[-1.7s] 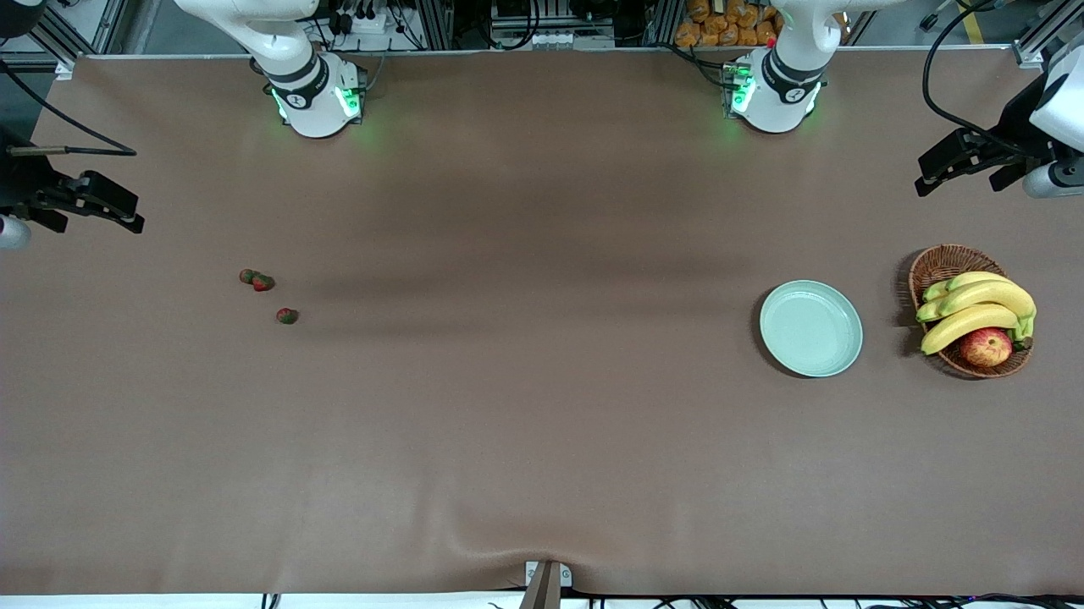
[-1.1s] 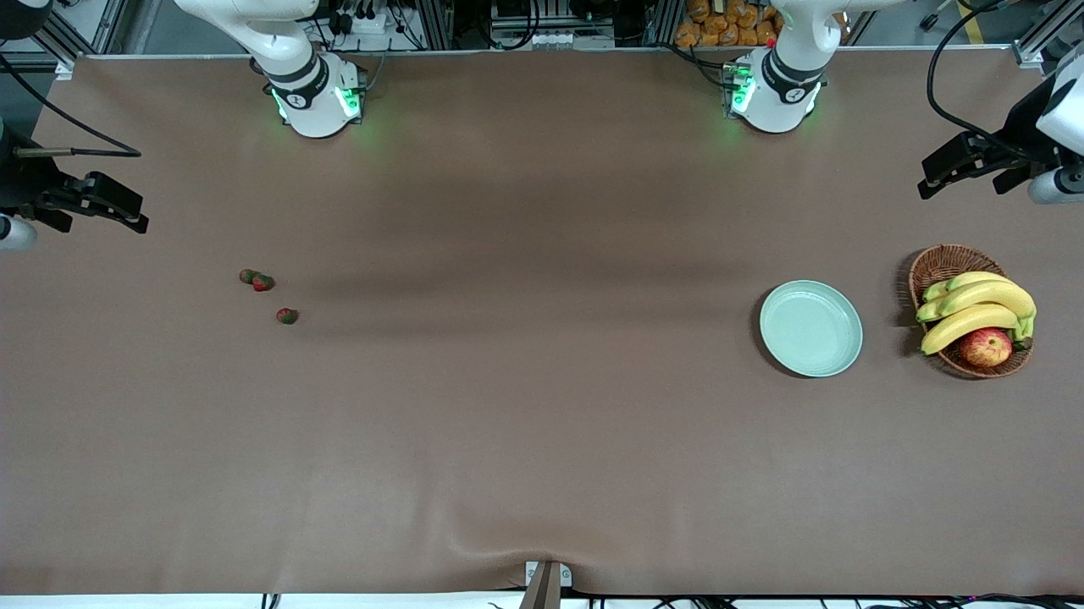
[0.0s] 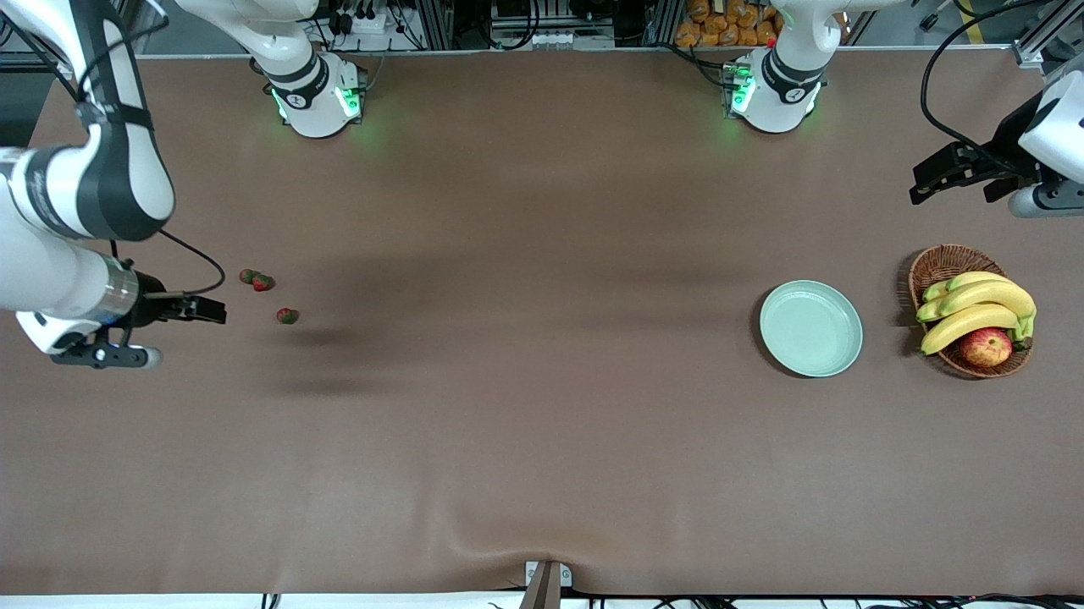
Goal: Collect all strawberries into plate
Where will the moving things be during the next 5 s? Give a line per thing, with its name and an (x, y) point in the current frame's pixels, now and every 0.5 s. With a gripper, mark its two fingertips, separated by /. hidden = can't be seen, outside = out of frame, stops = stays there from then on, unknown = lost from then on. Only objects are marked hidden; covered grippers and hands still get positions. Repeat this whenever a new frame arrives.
robot's left gripper: (915, 200)/(982, 197) (907, 209)/(973, 206) (906, 212)/(971, 209) (904, 214)/(969, 211) (902, 214)/(967, 211) (899, 214)/(963, 211) (899, 215)/(963, 212) (897, 218)/(961, 215) (895, 220)/(958, 217) stops
robot's right gripper: (168, 316)/(221, 318) (200, 333)/(249, 335) (234, 329)/(275, 331) (253, 322)/(287, 323) (266, 317)/(291, 318) (281, 318)/(295, 318) (306, 320)/(321, 320) (415, 309)/(430, 313) (538, 306)/(552, 312) (618, 288)/(630, 294) (609, 290)/(640, 305)

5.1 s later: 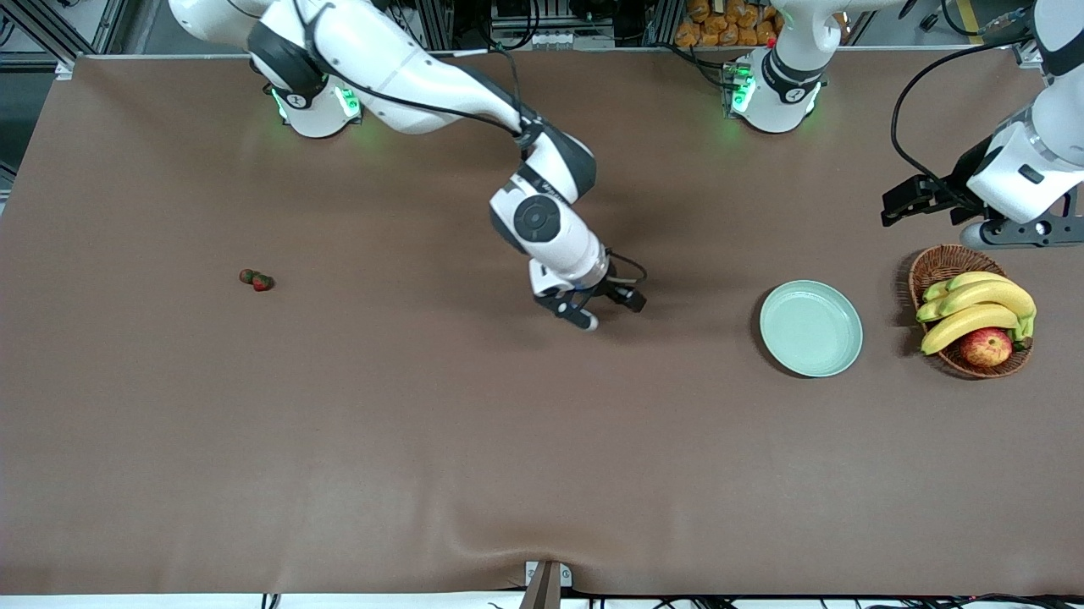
red strawberry: hidden hidden (623, 291) hidden hidden hidden hidden hidden hidden hidden (825, 355)
robot's left gripper: (885, 222)/(948, 220) (831, 246)/(894, 246) (686, 272)/(740, 265) (619, 279)/(665, 268) (607, 291)/(644, 284) (608, 296)/(636, 290) (614, 297)/(628, 293) (662, 311)/(676, 305) (764, 334)/(779, 326) (839, 352)/(854, 346) (824, 358)/(838, 353)
robot's right gripper: (599, 290)/(634, 309) (491, 321)/(532, 345) (353, 345)/(401, 357) (262, 313)/(310, 317) (214, 300)/(261, 299) (228, 287)/(271, 285) (244, 282)/(269, 281) (248, 281)/(270, 280) (262, 279)/(271, 279) (259, 289)/(259, 289) (232, 289)/(262, 287)

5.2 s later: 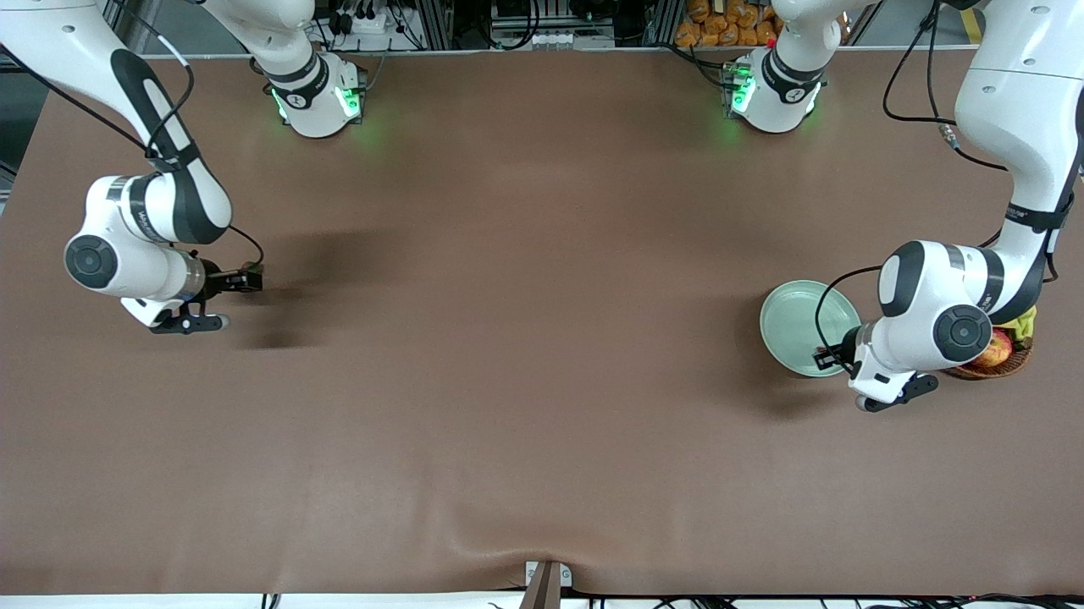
red strawberry: hidden (246, 283) hidden hidden hidden hidden hidden hidden (625, 284) (625, 284) hidden
robot's left gripper: (820, 358)/(839, 351) (806, 359)/(848, 343) (781, 353)/(823, 333) (750, 347)/(790, 324) (746, 346)/(785, 323) (745, 346)/(785, 322) (742, 345)/(781, 321) (734, 343)/(773, 318) (715, 338)/(753, 312) (653, 316)/(685, 283) (632, 305)/(653, 267)
robot's right gripper: (220, 288)/(257, 285) (216, 288)/(249, 285) (233, 289)/(251, 287) (244, 296)/(258, 294) (377, 303)/(391, 304) (527, 299)/(539, 304) (613, 289)/(623, 294) (616, 287)/(641, 301) (542, 323)/(577, 345) (398, 340)/(441, 355) (283, 339)/(331, 342)

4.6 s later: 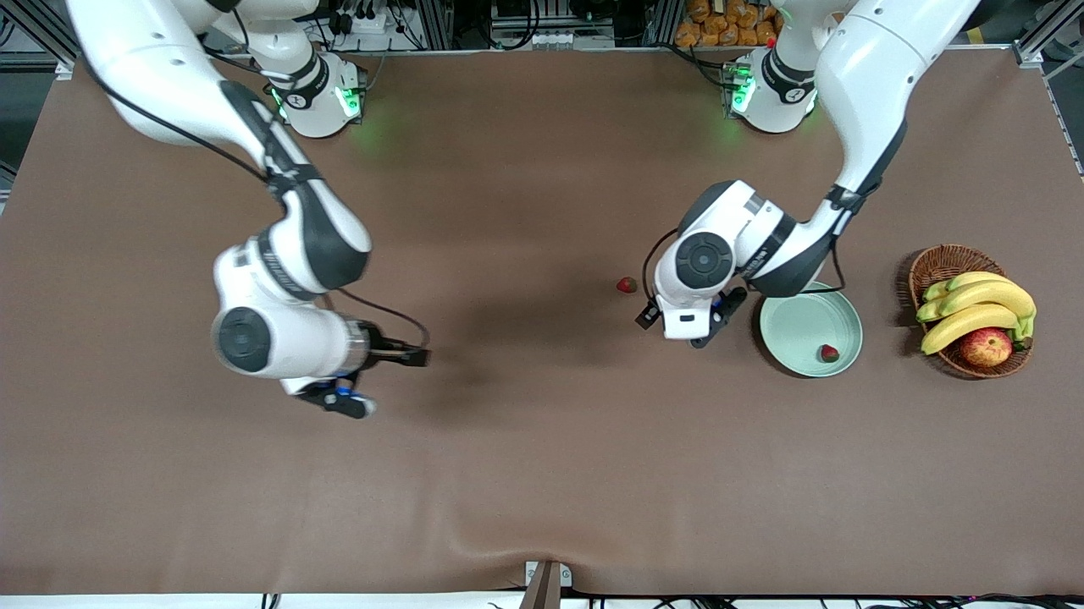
robot's left gripper: (650, 315)/(679, 280) (628, 303)/(648, 265) (625, 301)/(641, 265) (626, 303)/(639, 268) (624, 300)/(636, 269) (625, 297)/(635, 270) (624, 296)/(634, 270) (622, 293)/(629, 274) (633, 307)/(638, 293) (683, 327)/(690, 313) (755, 345)/(765, 333)
robot's right gripper: (380, 341)/(424, 354) (272, 336)/(320, 338) (216, 305)/(263, 302) (220, 284)/(263, 280) (207, 273)/(241, 271) (228, 268)/(256, 266) (241, 269)/(254, 268) (241, 269)/(254, 268) (253, 280)/(266, 278) (307, 294)/(321, 294) (457, 301)/(470, 305)

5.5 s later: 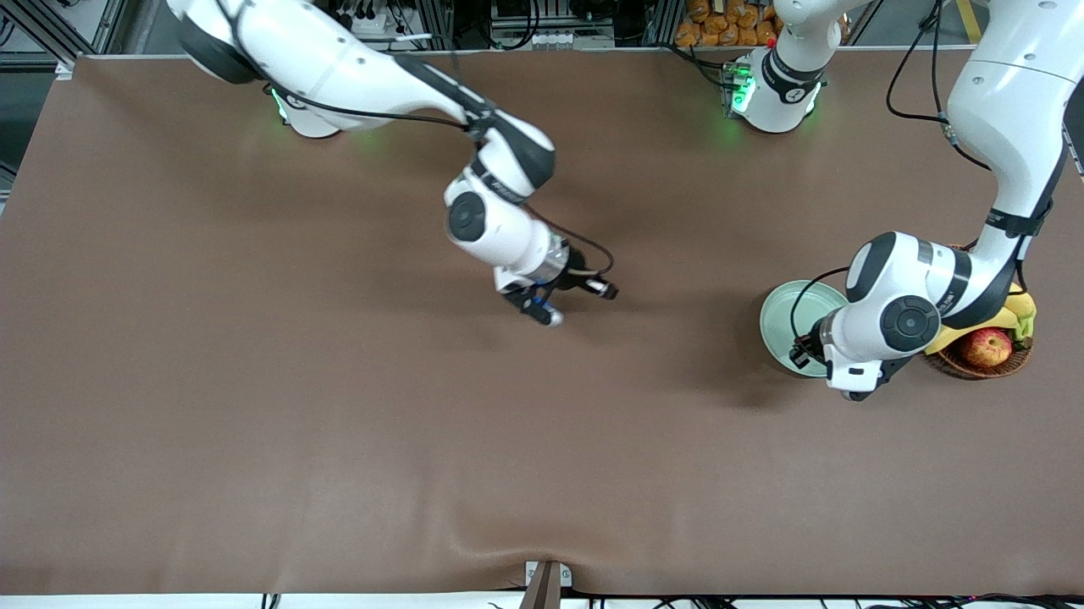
red strawberry: hidden hidden (652, 303) (652, 303) hidden hidden hidden hidden hidden hidden (788, 329)
robot's left gripper: (800, 349)/(813, 338) (792, 359)/(827, 331) (757, 357)/(791, 327) (680, 339)/(710, 306) (647, 327)/(677, 297) (642, 323)/(668, 297) (638, 318)/(661, 296) (646, 313)/(657, 303) (648, 317)/(658, 307) (720, 339)/(732, 328) (805, 344)/(818, 335)
robot's right gripper: (603, 288)/(614, 294) (643, 282)/(654, 288) (621, 296)/(653, 313) (557, 321)/(592, 344) (409, 336)/(455, 353) (239, 300)/(295, 304) (137, 196)/(203, 198) (128, 210)/(193, 209) (102, 240)/(171, 235) (61, 244)/(132, 238) (65, 241)/(136, 235)

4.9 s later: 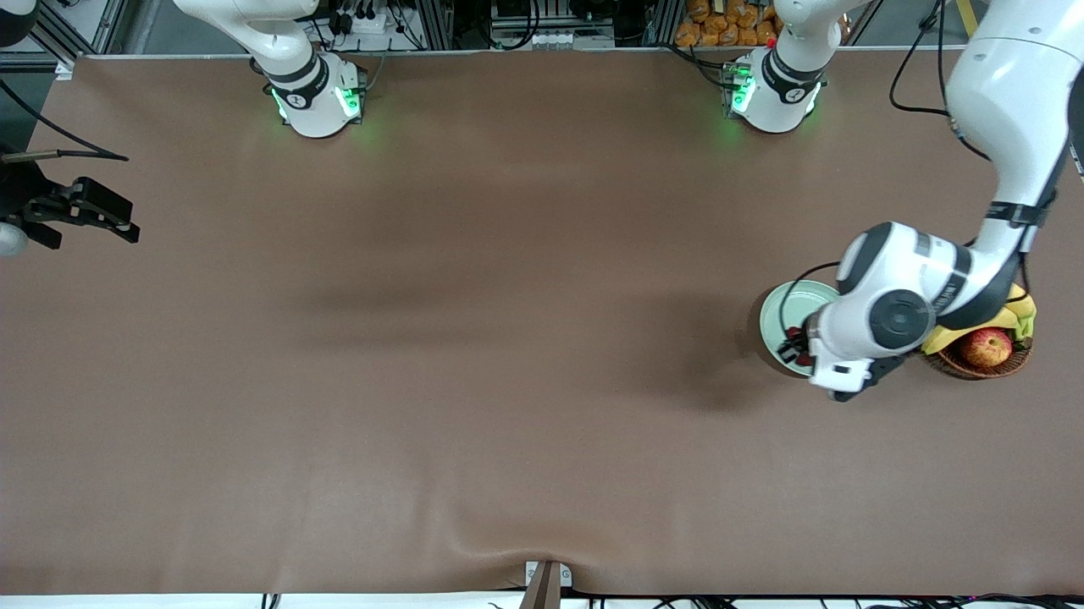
robot's left gripper: (790, 344)/(803, 335) (816, 348)/(838, 335) (848, 355)/(896, 332) (909, 326)/(968, 304) (913, 289)/(983, 272) (909, 250)/(977, 232) (922, 213)/(991, 200) (912, 205)/(980, 193) stops

